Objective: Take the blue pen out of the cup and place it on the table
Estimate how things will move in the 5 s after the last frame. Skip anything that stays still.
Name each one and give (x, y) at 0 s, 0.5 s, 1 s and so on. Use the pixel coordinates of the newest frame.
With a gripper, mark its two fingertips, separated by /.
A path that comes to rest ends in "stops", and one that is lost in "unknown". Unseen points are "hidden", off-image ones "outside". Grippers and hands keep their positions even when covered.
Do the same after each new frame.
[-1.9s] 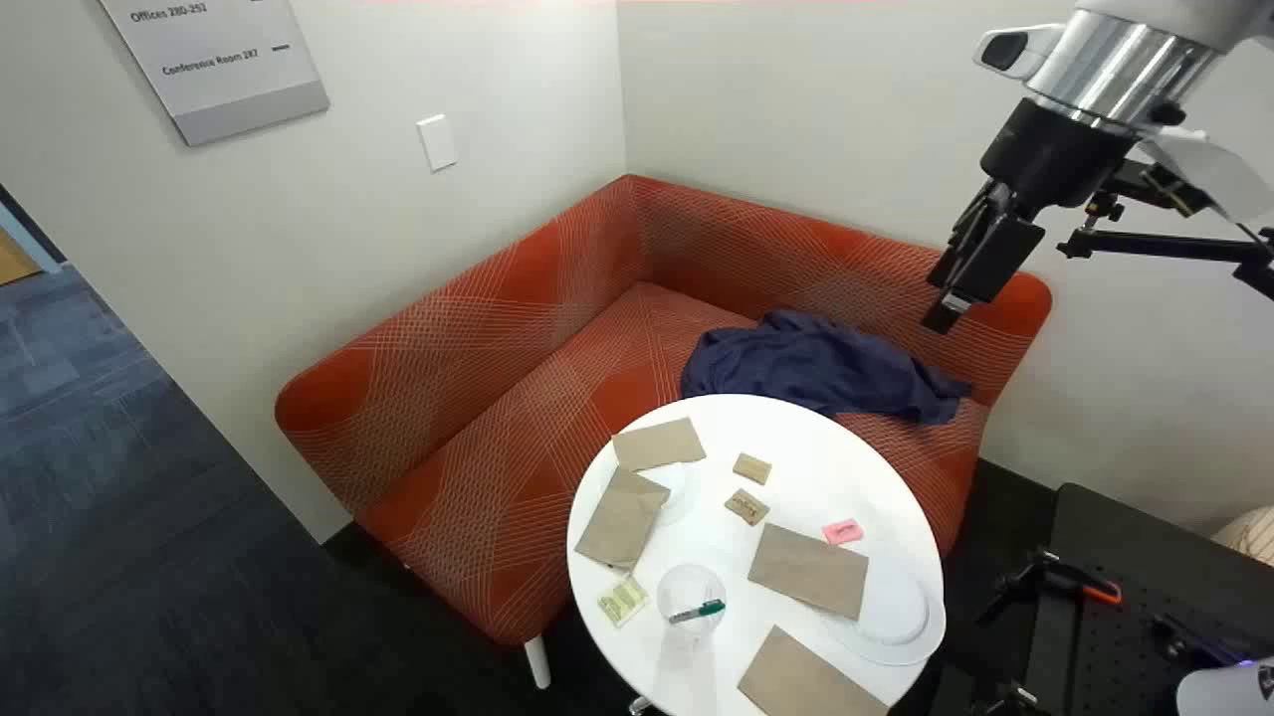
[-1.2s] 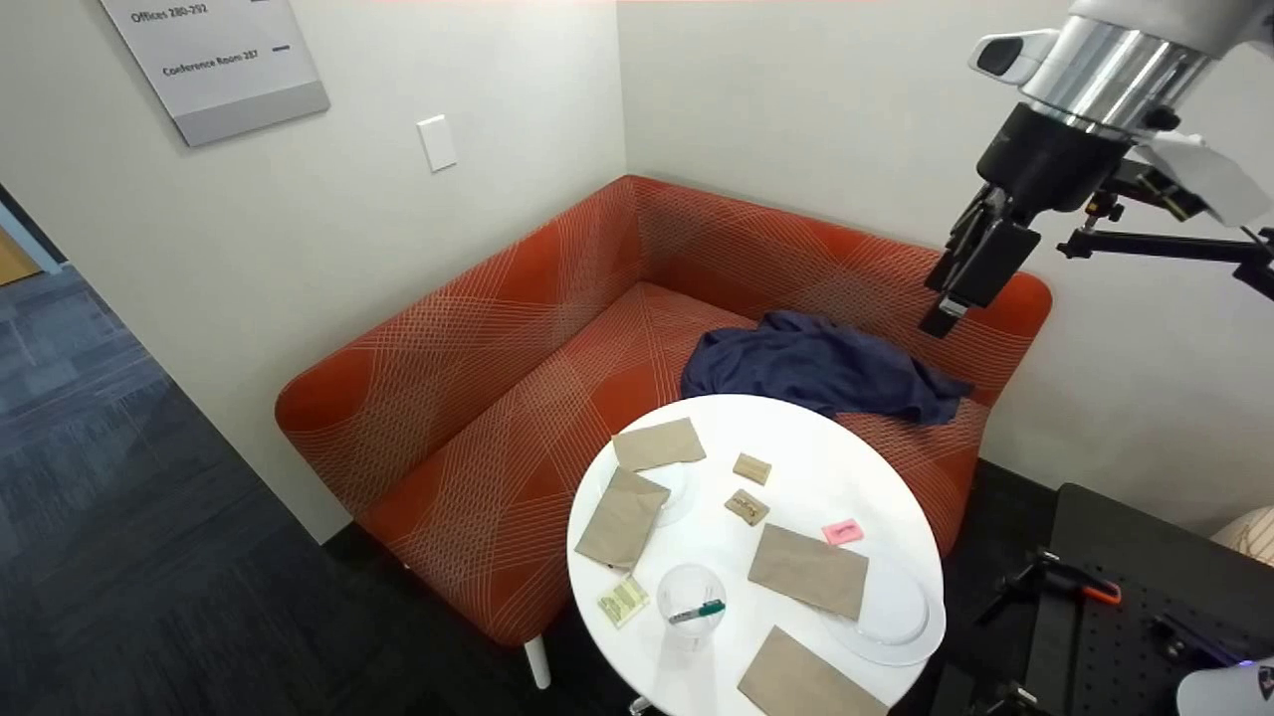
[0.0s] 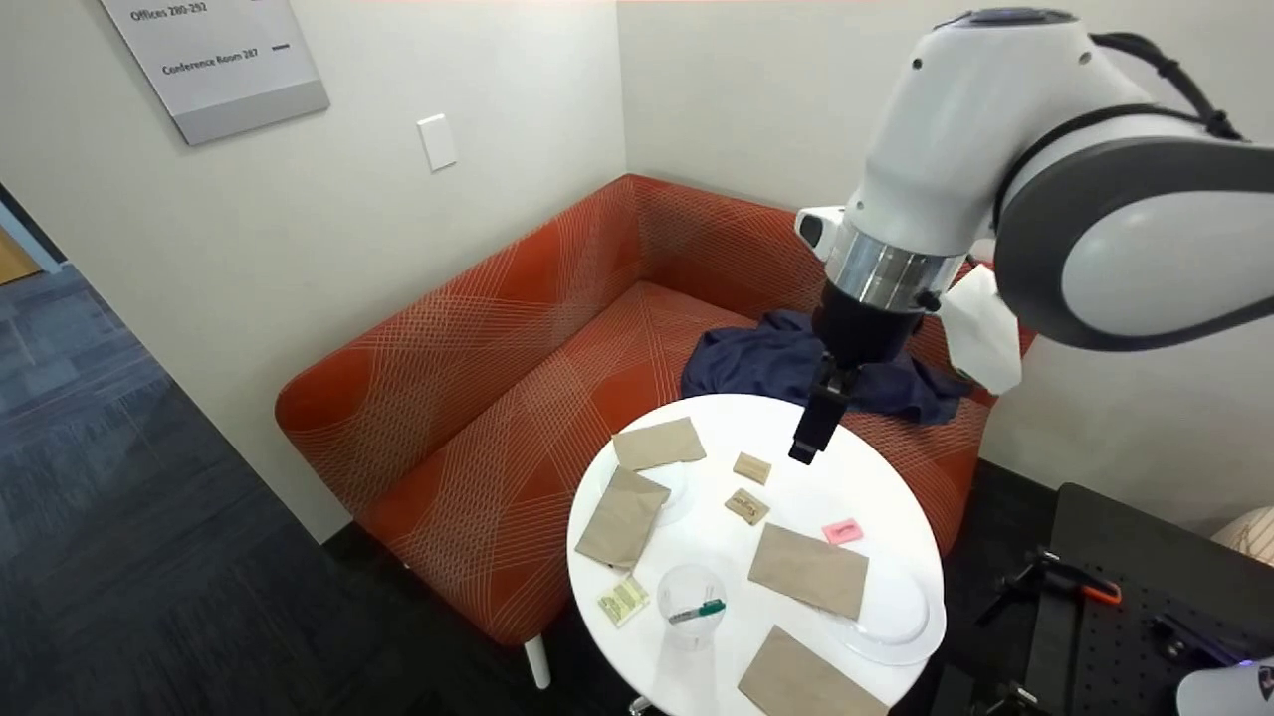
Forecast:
gripper: (818, 401)/(798, 455) (790, 447)/(765, 508) (772, 493)/(744, 556) (745, 522)/(715, 585) (724, 539)/(695, 592) (714, 557)/(693, 595) (717, 569)/(698, 604) (713, 573)/(696, 605) (712, 577)/(694, 608) (712, 583)/(696, 612) (712, 587)/(697, 616)

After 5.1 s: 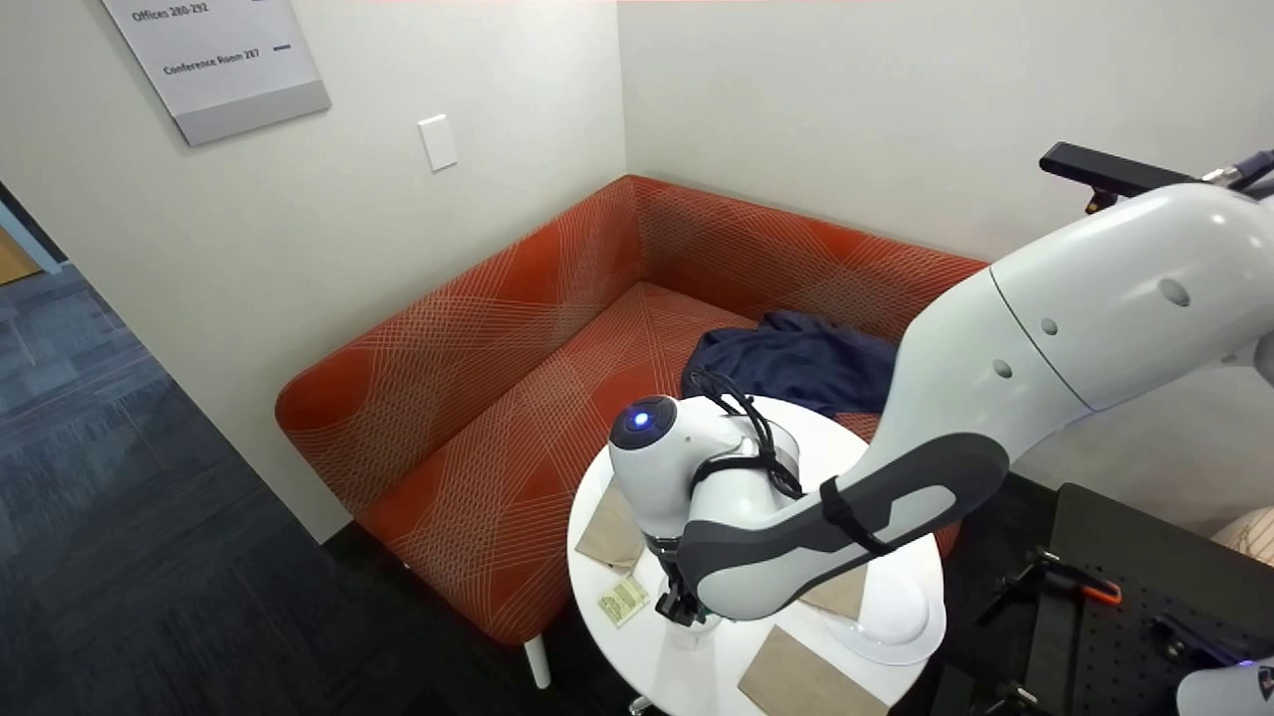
green-capped pen: (697, 613) hidden hidden hidden hidden hidden (710, 472) (709, 444) (720, 464) (732, 489) (739, 511)
gripper: (713, 588)/(698, 617) (717, 592)/(702, 621) (713, 603)/(706, 617) (704, 601)/(699, 610) (705, 571)/(700, 581) (717, 522)/(712, 532) (715, 456)/(709, 465) (714, 430)/(708, 437) (726, 453)/(720, 460) (739, 482)/(734, 488) (743, 499)/(737, 505)

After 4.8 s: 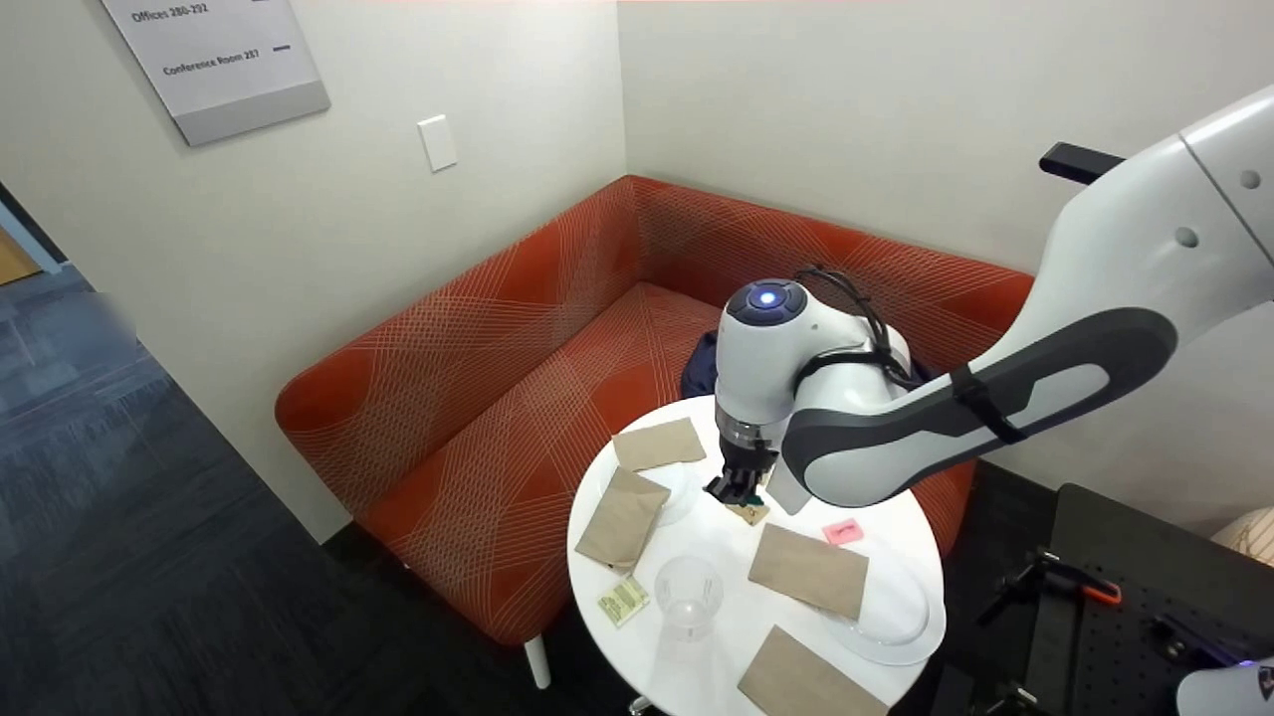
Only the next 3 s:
green-capped pen: (739, 503) (740, 522) (739, 539) (736, 556) (733, 572) stops
gripper: (745, 493)/(739, 500) (743, 511)/(737, 517) (747, 530)/(741, 536) (744, 538)/(737, 545) (748, 521)/(720, 551) (737, 483)/(698, 521) (738, 450)/(694, 488)

